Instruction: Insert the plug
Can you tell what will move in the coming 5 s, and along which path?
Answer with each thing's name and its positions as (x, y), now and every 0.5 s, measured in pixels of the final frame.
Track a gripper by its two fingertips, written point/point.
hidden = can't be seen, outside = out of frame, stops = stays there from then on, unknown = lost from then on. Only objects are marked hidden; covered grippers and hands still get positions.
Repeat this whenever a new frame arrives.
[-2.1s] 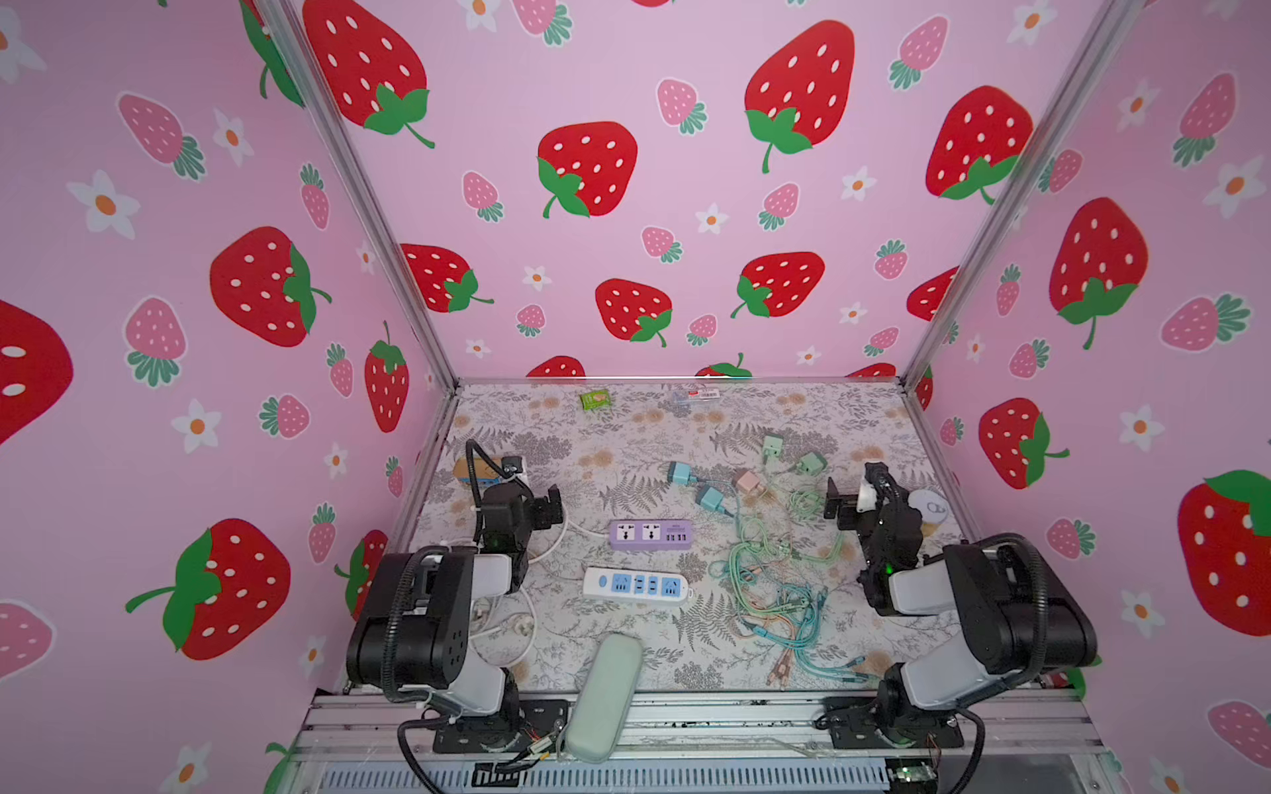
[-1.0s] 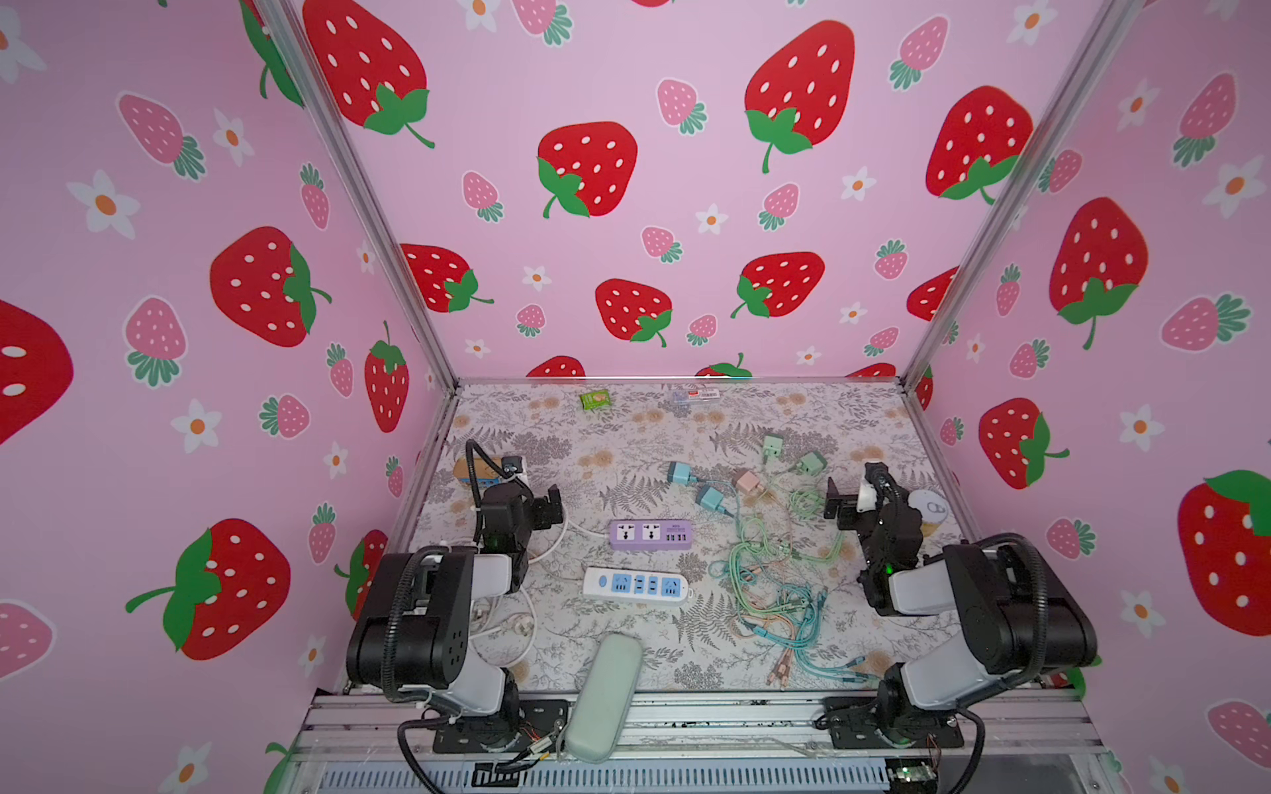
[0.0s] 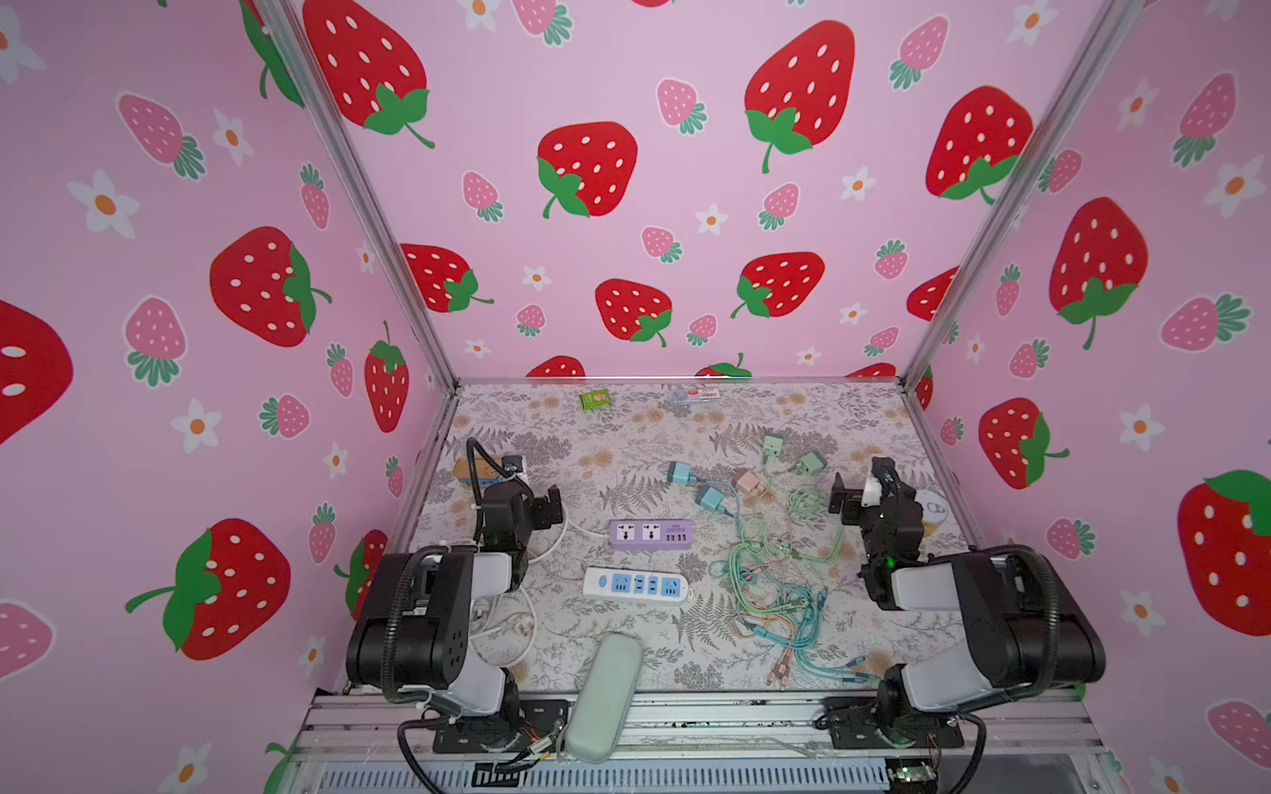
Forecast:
green charger plug: (810, 463) (810, 463) (810, 463) (810, 463) hidden hidden hidden hidden hidden (796, 431) (774, 434)
robot's left gripper: (509, 492)/(554, 489) (526, 473)/(574, 476) (543, 471)/(592, 474) (557, 490)/(606, 493) (561, 497)/(610, 500) (556, 504)/(605, 507) (550, 502)/(600, 504) (554, 504)/(604, 505) (560, 503)/(609, 506) (570, 496)/(618, 502) (591, 483)/(637, 496)
robot's right gripper: (840, 474)/(889, 479) (847, 451)/(889, 462) (829, 437)/(861, 451) (806, 446)/(835, 462) (802, 450)/(829, 469) (798, 453)/(823, 472) (800, 451)/(819, 465) (800, 454)/(816, 462) (796, 446)/(813, 451) (786, 432)/(803, 433) (760, 442)/(775, 435)

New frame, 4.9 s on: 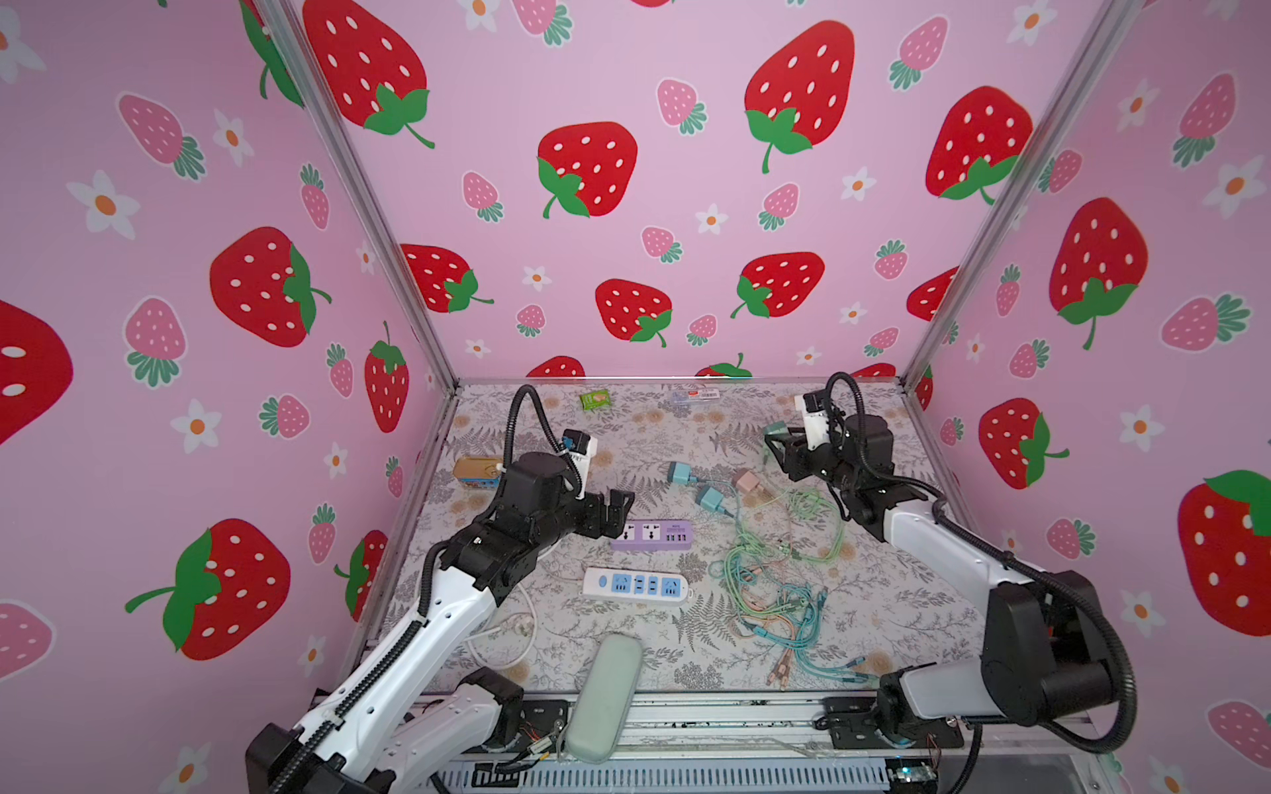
green charger plug: (778, 431) (743, 457) (715, 480) (698, 497) (694, 501) (690, 504) (685, 498) (681, 477) (676, 463) (672, 472) (674, 479)
robot's left gripper: (586, 484)/(633, 497) (626, 488)/(664, 504) (660, 489)/(685, 509) (669, 496)/(688, 506) (676, 497)/(687, 502) (676, 499)/(682, 501) (674, 495)/(680, 497) (664, 463)/(670, 465) (665, 461)/(670, 464) (661, 470)/(665, 475) (665, 479)/(669, 486)
robot's right gripper: (765, 439)/(780, 434) (731, 467)/(742, 453) (702, 498)/(710, 478) (684, 514)/(693, 492) (677, 520)/(686, 497) (672, 515)/(681, 492) (687, 517)/(709, 479) (693, 547)/(707, 514) (687, 531)/(696, 510) (686, 509)/(690, 491) (680, 496)/(681, 482)

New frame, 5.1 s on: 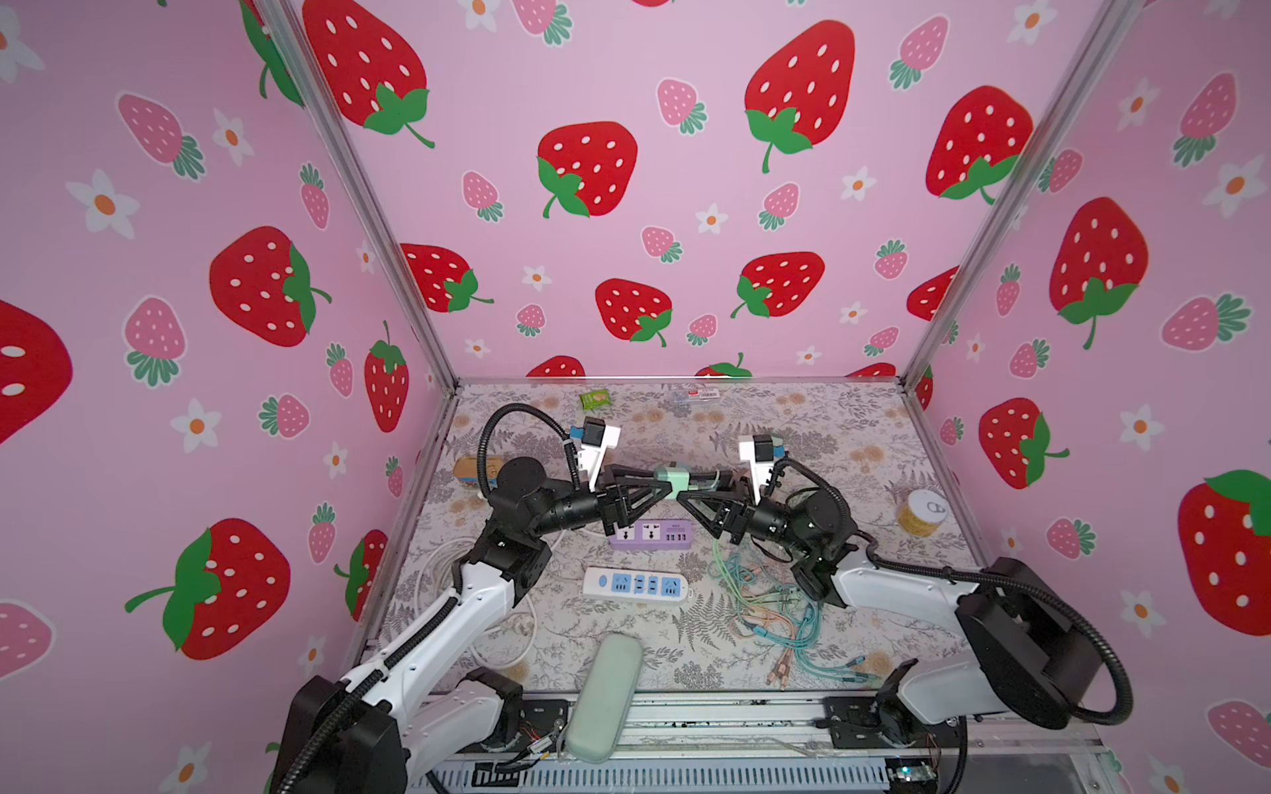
green charger plug: (675, 480) (677, 478) (677, 478) (677, 479) (679, 477) (682, 453) (677, 412) (662, 381) (642, 354) (611, 362) (603, 391)
robot's left gripper: (665, 481)/(669, 488) (666, 480)/(669, 488) (668, 480)/(671, 488) (666, 481)/(670, 489) (654, 473)/(662, 484) (634, 480)/(646, 491) (611, 487)/(628, 491) (589, 497)/(609, 494) (584, 508)/(605, 504) (583, 520)/(604, 514) (579, 521)/(600, 516)
robot's right gripper: (681, 493)/(681, 481) (680, 487)/(678, 477) (679, 490)/(676, 484) (678, 492)/(676, 486) (682, 484)/(682, 479) (683, 460)/(686, 454) (688, 413)/(694, 406) (678, 372)/(685, 366) (645, 359)/(652, 354) (604, 361)/(611, 355) (605, 393)/(611, 387)

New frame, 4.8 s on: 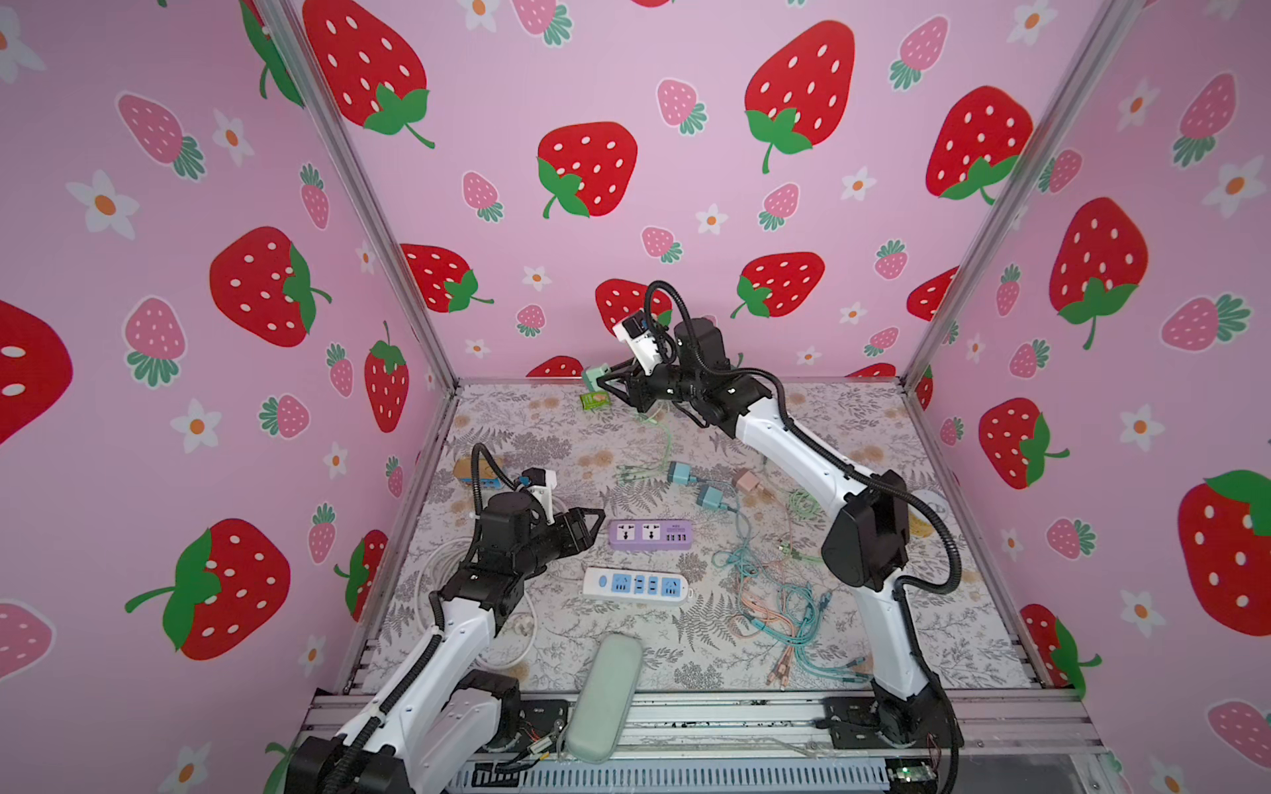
green charger plug: (598, 377) (610, 413) (620, 444) (629, 468) (633, 482) (633, 490) (632, 496) (631, 502) (630, 508) stops
robot's left gripper: (581, 519)/(602, 514) (579, 526)/(599, 520) (584, 534)/(600, 528) (591, 539)/(603, 535) (598, 540)/(609, 536) (604, 540)/(614, 537) (608, 539)/(615, 537) stops
robot's right gripper: (600, 381)/(606, 375) (612, 417)/(618, 411) (621, 450)/(626, 444) (632, 473)/(636, 466) (636, 489)/(640, 481) (637, 495)/(641, 487) (635, 503)/(638, 494) (633, 515)/(636, 505) stops

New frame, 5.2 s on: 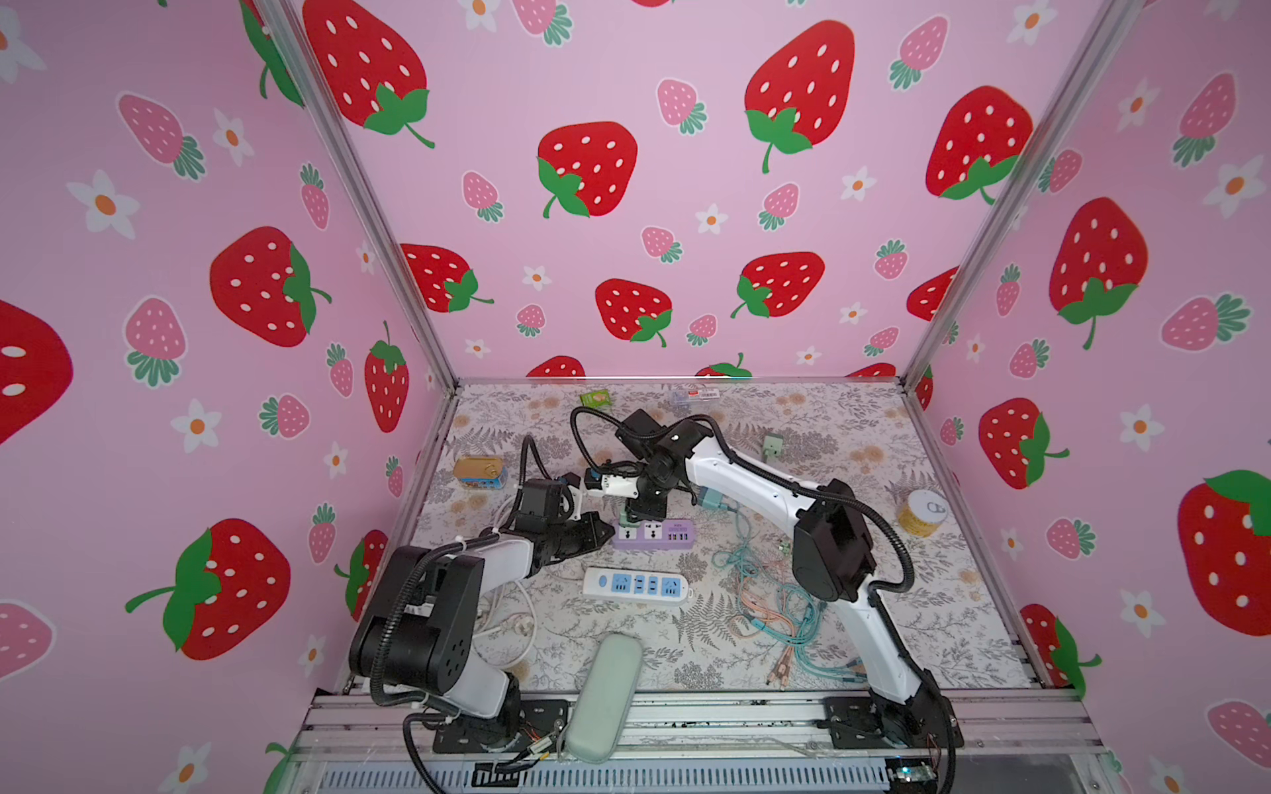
robot's left gripper: (612, 533)/(614, 532) (612, 531)/(614, 531) (613, 530)/(614, 529) (613, 529)/(614, 529) (613, 528)/(614, 528) (615, 529)/(616, 529) (615, 529)/(615, 529) (615, 529)/(615, 529) (611, 531)/(614, 530) (601, 521)/(611, 519) (585, 514)/(605, 511)
robot's right gripper: (629, 522)/(631, 511) (628, 525)/(629, 514) (628, 525)/(629, 514) (628, 524)/(629, 513) (623, 527)/(626, 510) (621, 536)/(627, 508) (628, 539)/(638, 501) (652, 541)/(663, 505) (679, 505)/(696, 481) (692, 498)/(708, 478) (695, 506)/(711, 488)

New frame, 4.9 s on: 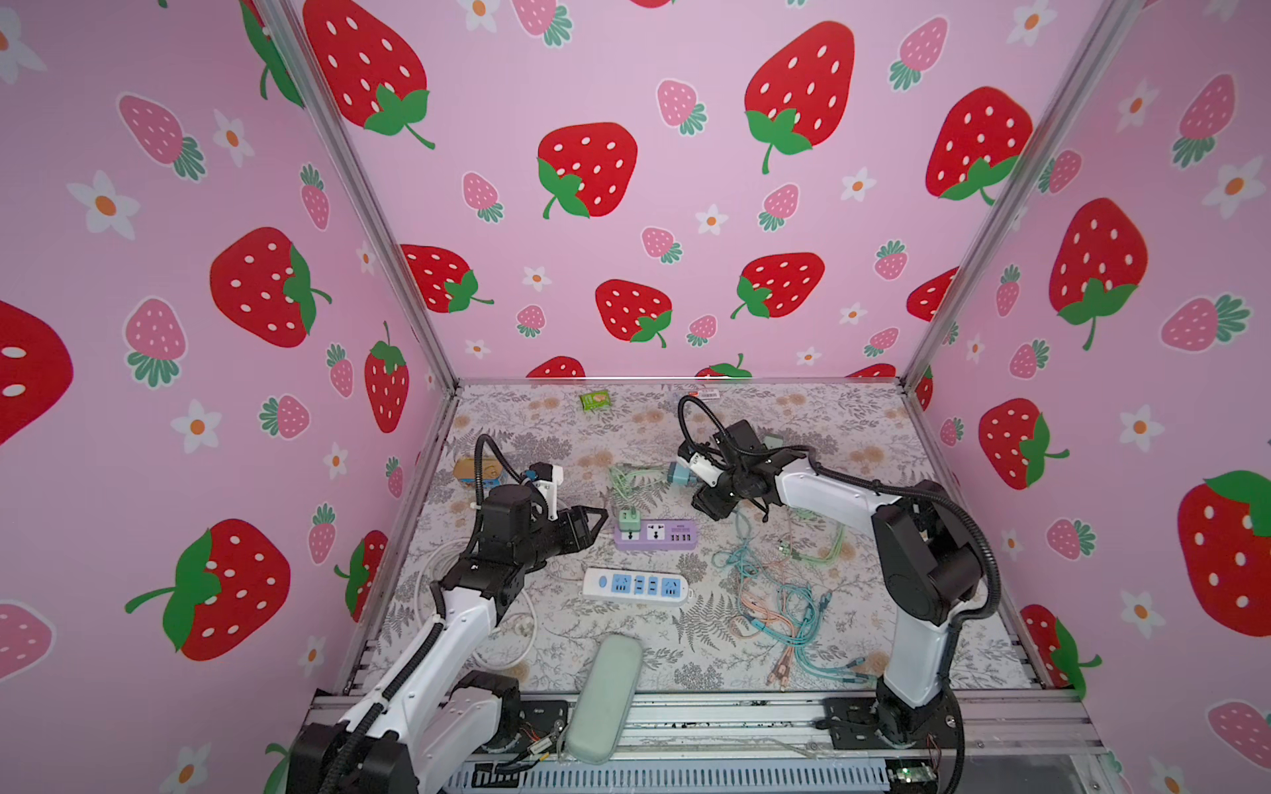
robot's left gripper: (587, 516)/(605, 513) (581, 511)/(604, 507) (579, 512)/(603, 509) (580, 513)/(604, 510) (590, 508)/(612, 507) (610, 503)/(629, 503) (645, 506)/(662, 507) (664, 506)/(681, 507) (673, 507)/(686, 508) stops
robot's right gripper: (694, 504)/(710, 486) (700, 506)/(717, 489) (704, 509)/(718, 495) (704, 509)/(715, 498) (701, 494)/(713, 482) (703, 500)/(713, 486) (699, 512)/(705, 495) (689, 522)/(695, 502) stops

